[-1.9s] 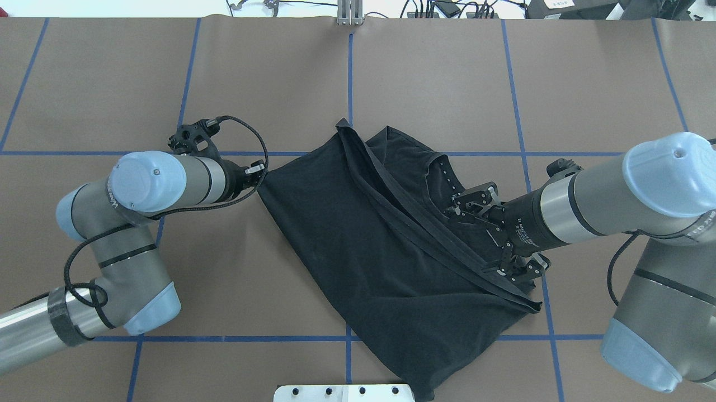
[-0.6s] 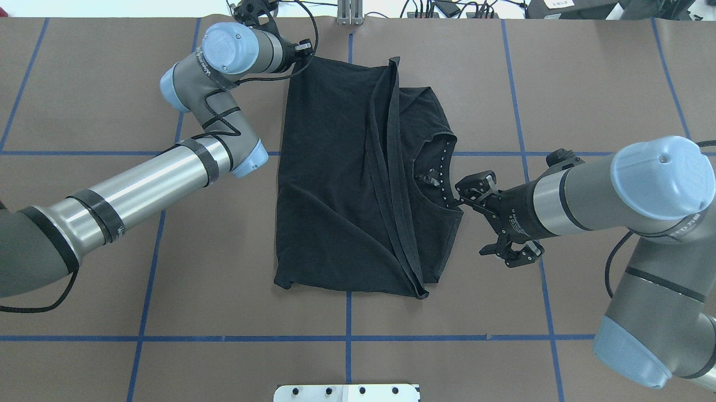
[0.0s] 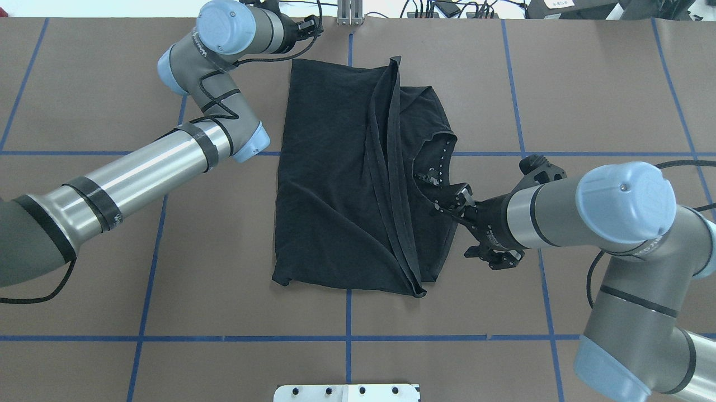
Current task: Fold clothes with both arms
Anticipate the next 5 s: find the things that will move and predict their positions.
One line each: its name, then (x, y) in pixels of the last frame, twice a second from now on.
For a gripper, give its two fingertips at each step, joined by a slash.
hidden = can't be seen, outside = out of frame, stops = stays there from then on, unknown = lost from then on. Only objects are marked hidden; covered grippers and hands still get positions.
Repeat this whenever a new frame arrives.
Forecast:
black t-shirt: (359, 180) (359, 180) (359, 180) (359, 180) (359, 180) (359, 180) (364, 184) (375, 193) stops
robot's left gripper: (295, 43)/(316, 35) (257, 71)/(289, 58) (226, 92)/(257, 79) (221, 97)/(252, 84) stops
robot's right gripper: (434, 214)/(466, 251) (417, 255)/(461, 268) (412, 281)/(446, 268) (401, 280)/(423, 267) (401, 280)/(418, 270) (411, 270)/(411, 270) (435, 268)/(435, 268) (465, 294)/(465, 294) (454, 290)/(483, 287) (442, 253)/(483, 275) (450, 244)/(476, 277)

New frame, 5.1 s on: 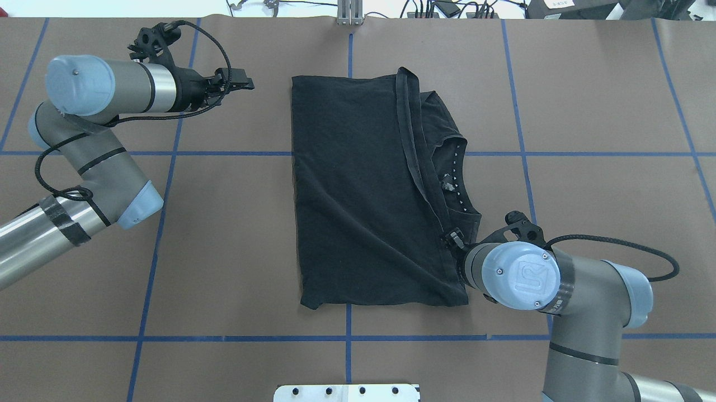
robot's left gripper: (222, 100)/(253, 85) (222, 100)/(253, 85) (222, 100)/(253, 85) (222, 100)/(253, 85) (221, 101)/(252, 86) (219, 103)/(249, 88) (217, 111)/(245, 92) (245, 195)/(269, 167) (276, 283)/(303, 259) (291, 316)/(317, 296) (294, 317)/(317, 298)
robot's right gripper: (450, 247)/(475, 279) (448, 261)/(474, 292) (447, 272)/(476, 306) (446, 277)/(473, 307) (450, 273)/(470, 296) (455, 277)/(457, 279) (452, 277)/(454, 279) (458, 278)/(460, 280) stops

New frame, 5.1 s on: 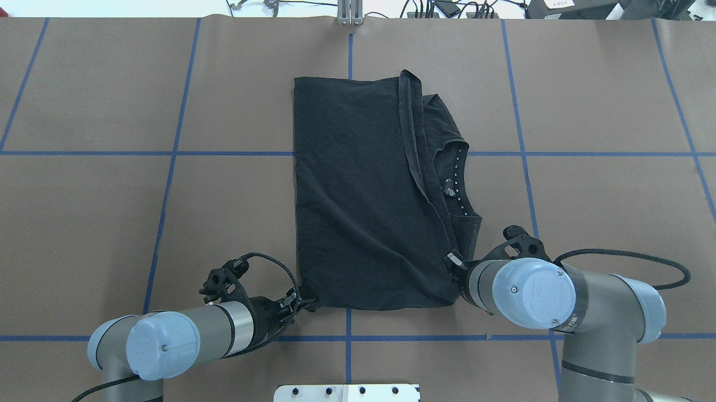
black t-shirt: (377, 197) (377, 197) (377, 197) (377, 198) (377, 206) (380, 186) (380, 167) (378, 155) (371, 147) stops
robot's left gripper: (294, 316)/(317, 298) (299, 313)/(319, 298) (311, 302)/(313, 301) (307, 296)/(307, 296) (298, 301)/(299, 301) (302, 236)/(303, 235) (290, 153)/(291, 153) (296, 106)/(296, 106) (292, 98)/(292, 97) (270, 77)/(285, 62) (264, 71)/(293, 45)
robot's right gripper: (458, 279)/(459, 281) (458, 279)/(459, 281) (458, 279)/(459, 281) (456, 281)/(457, 283) (461, 292)/(463, 294) (466, 256)/(467, 258) (458, 172)/(459, 174) (448, 128)/(449, 130) (438, 110)/(439, 112) (414, 64)/(434, 88) (401, 58)/(426, 89)

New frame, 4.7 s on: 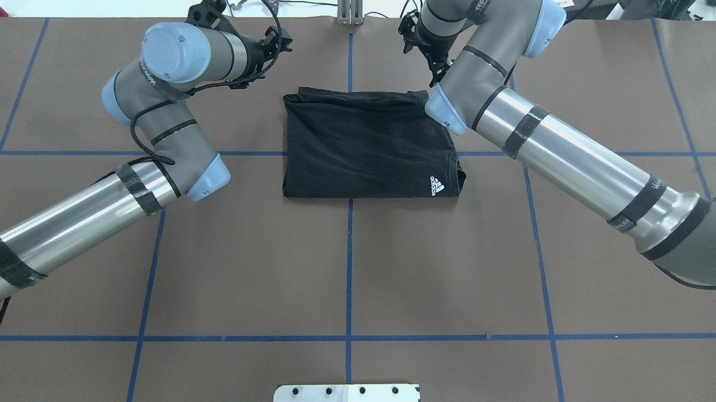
robot's left gripper: (266, 72)/(289, 50) (262, 73)/(294, 50) (201, 73)/(241, 71) (81, 67)/(121, 81) outside outside outside outside outside outside outside
robot's right gripper: (408, 57)/(431, 86) (403, 62)/(430, 92) (457, 88)/(497, 102) (560, 104)/(603, 109) (664, 128)/(706, 127) outside outside outside outside outside outside

